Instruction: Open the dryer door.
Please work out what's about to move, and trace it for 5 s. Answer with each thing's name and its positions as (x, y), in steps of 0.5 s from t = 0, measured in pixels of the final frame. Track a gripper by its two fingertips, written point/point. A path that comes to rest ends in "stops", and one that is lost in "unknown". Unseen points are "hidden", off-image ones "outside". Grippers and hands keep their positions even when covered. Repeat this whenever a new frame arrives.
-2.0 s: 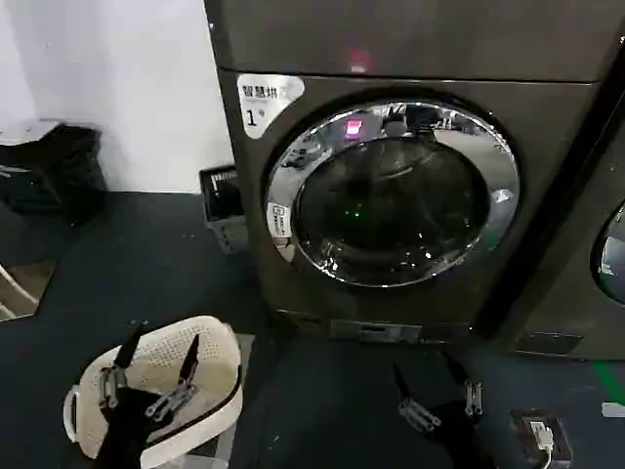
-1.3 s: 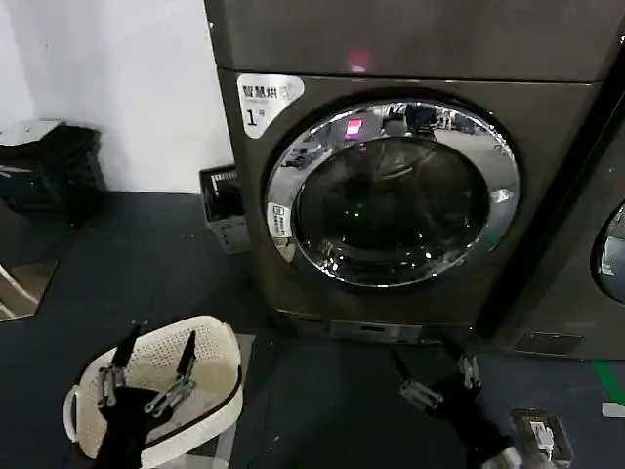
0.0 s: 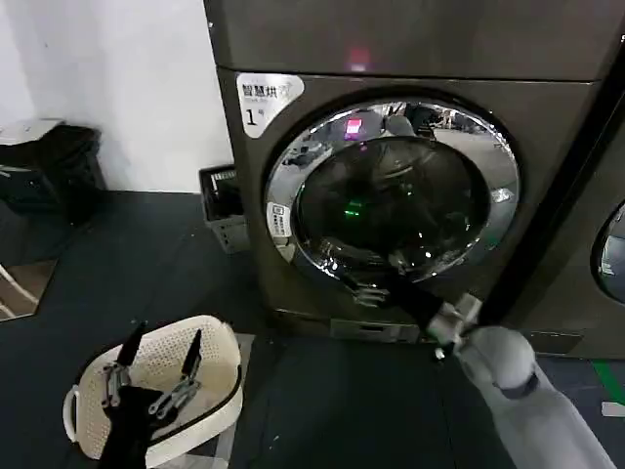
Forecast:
round chrome-rimmed dryer door: (393, 193) (393, 193) (393, 193) (393, 193) (392, 198) (390, 212) (393, 223) (397, 233) (398, 235) (398, 235) (403, 243)
robot's left gripper: (144, 333)/(196, 340) (141, 333)/(194, 340) (144, 334)/(196, 341) (150, 337)/(202, 345) (154, 333)/(204, 340) (116, 312)/(162, 315) (110, 282)/(145, 288) (140, 255)/(168, 266) (185, 248)/(206, 266) (244, 238)/(262, 259) (295, 239)/(309, 263)
robot's right gripper: (327, 274)/(351, 248) (301, 263)/(323, 237) (281, 251)/(302, 226) (264, 253)/(284, 227) (264, 271)/(280, 241) (276, 315)/(284, 277) (301, 355)/(304, 311) (328, 390)/(327, 340) (362, 388)/(365, 338) (451, 345)/(466, 304) (562, 321)/(595, 290)

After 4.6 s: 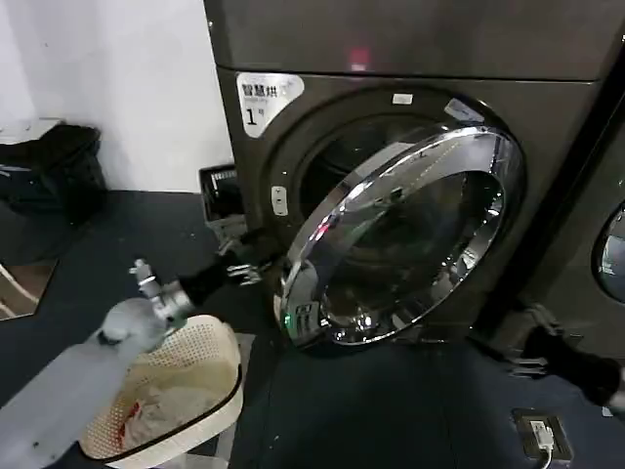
round chrome-rimmed dryer door: (398, 235) (404, 244) (409, 253) (431, 274) (458, 297) (496, 313) (544, 316) (596, 318) (613, 309) (618, 303) (619, 302)
robot's left gripper: (255, 238)/(272, 259) (303, 238)/(317, 263) (334, 253)/(345, 283) (360, 265)/(370, 299) (398, 277)/(407, 315) (429, 289)/(439, 328) (473, 297)/(485, 337) (536, 300)/(555, 343) (582, 299)/(608, 343) (545, 275)/(571, 313) (564, 252)/(598, 296)
robot's right gripper: (469, 341)/(487, 301) (584, 319)/(621, 290) outside outside outside outside outside outside stops

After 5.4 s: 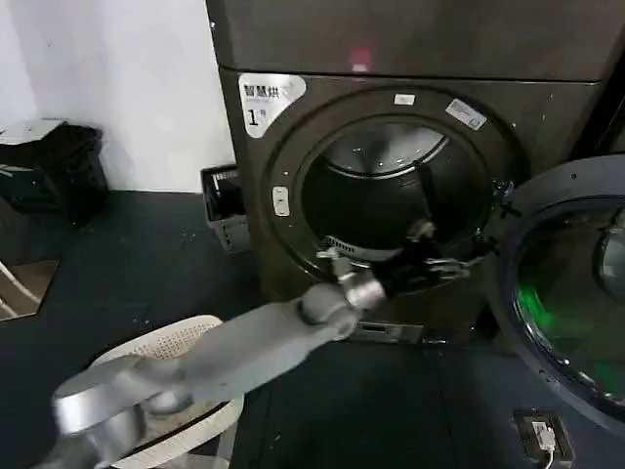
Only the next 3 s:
robot's left gripper: (493, 219)/(526, 255) (395, 214)/(422, 246) (301, 219)/(324, 251) (229, 289)/(244, 327) (146, 339)/(146, 384) (97, 352)/(80, 398) (87, 349)/(68, 394)

